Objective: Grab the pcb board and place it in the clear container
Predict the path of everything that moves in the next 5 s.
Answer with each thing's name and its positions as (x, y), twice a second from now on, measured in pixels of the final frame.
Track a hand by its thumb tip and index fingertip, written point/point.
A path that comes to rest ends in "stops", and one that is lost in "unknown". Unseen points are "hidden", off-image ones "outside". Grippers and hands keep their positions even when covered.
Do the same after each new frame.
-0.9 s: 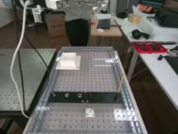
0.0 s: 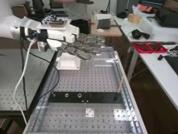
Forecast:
robot hand: (82, 46)/(105, 39) (82, 65)/(102, 64) (81, 80)/(99, 79) (84, 88)/(97, 85) (87, 93)/(96, 90) (88, 95)/(96, 92) (89, 95)/(95, 93) (90, 96)/(94, 94) (90, 96)/(93, 95) stops
human hand (black glove) on the left: (89, 1)/(94, 2) (89, 8)/(94, 10) (90, 13)/(96, 14) (92, 16)/(97, 18) (93, 18)/(99, 19) (94, 19)/(99, 20) (94, 20)/(98, 21) (95, 21)/(98, 21) (95, 21)/(98, 22) stops

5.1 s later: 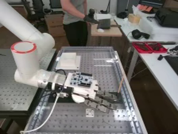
robot hand: (90, 96)/(93, 95) (91, 92)/(94, 91) (90, 61)/(93, 60) (95, 43)/(98, 42) (97, 41)/(100, 40) (97, 50)/(101, 49) (98, 59)/(102, 58) (95, 48)/(108, 43) (91, 40)/(108, 35) (86, 34)/(106, 28) (82, 28)/(104, 22)
human hand (black glove) on the left: (95, 22)/(98, 23) (95, 16)/(98, 17) (94, 3)/(98, 3) (96, 5)/(99, 5) (97, 7)/(100, 7) (96, 10)/(100, 10) (96, 13)/(100, 13) (92, 3)/(97, 4) outside outside outside
human hand (bare) on the right: (90, 24)/(95, 23) (90, 24)/(95, 23) (90, 24)/(95, 23) outside outside outside (91, 24)/(96, 23) (97, 24)/(103, 24) (96, 23)/(102, 23) (94, 21)/(99, 21) (92, 19)/(96, 20)

